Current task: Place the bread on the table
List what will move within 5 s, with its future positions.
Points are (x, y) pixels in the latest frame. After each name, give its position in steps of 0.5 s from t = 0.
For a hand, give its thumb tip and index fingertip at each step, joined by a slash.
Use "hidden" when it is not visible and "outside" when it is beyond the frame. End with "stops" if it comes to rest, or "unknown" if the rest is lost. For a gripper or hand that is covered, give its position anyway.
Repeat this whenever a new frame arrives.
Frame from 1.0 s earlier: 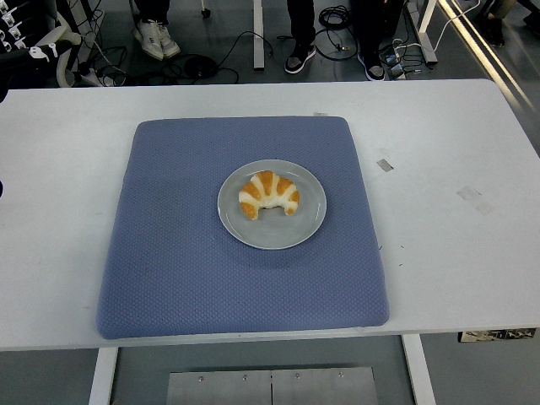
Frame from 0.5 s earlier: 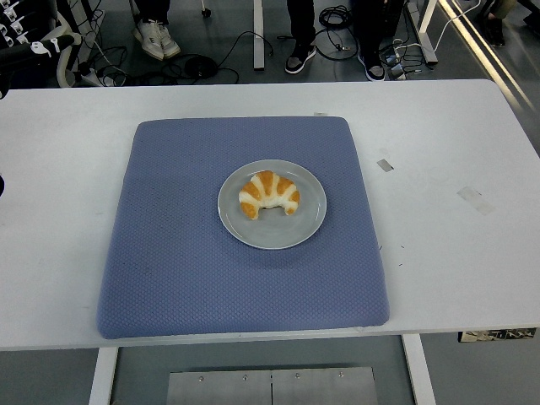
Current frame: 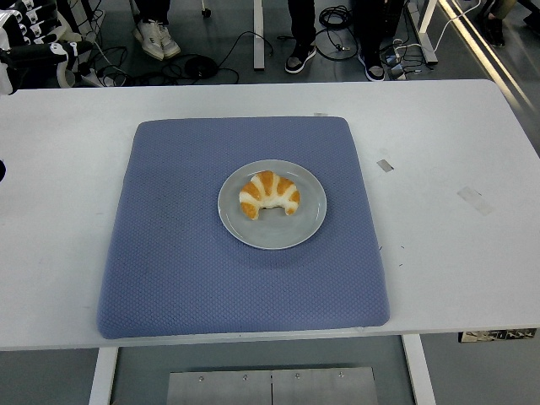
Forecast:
black and white five-fingered robot hand: (93, 45)/(55, 6) (134, 46)/(100, 7) (195, 84)/(176, 13) (230, 110)/(225, 34) (253, 148)/(259, 78) (261, 174)/(272, 111) (266, 188)/(285, 133) (257, 201)/(279, 157) (257, 191)/(280, 140) (267, 197)/(293, 143) (265, 210)/(290, 158)

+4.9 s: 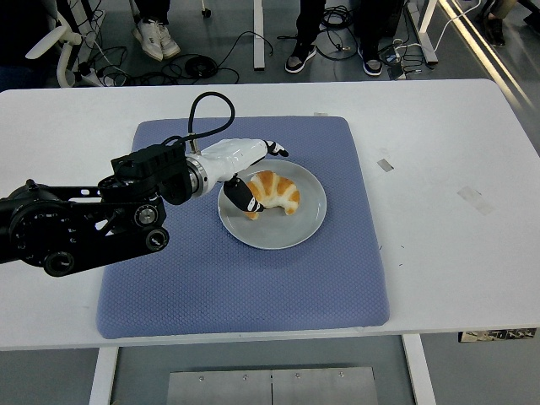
golden striped croissant: (269, 194) (269, 194) (269, 196) (270, 201) (268, 206) (262, 187) (201, 148) (168, 154) (161, 166) (162, 167) (165, 170)
black and white five-fingered robot hand: (264, 208)/(289, 154) (270, 214)/(293, 167) (272, 211)/(292, 174) (272, 208)/(289, 178) (272, 208)/(285, 188) (265, 189)/(278, 170) (205, 149)/(216, 128) (172, 154)/(182, 134) (164, 166)/(174, 148) (164, 177)/(176, 140) (173, 164)/(177, 102)

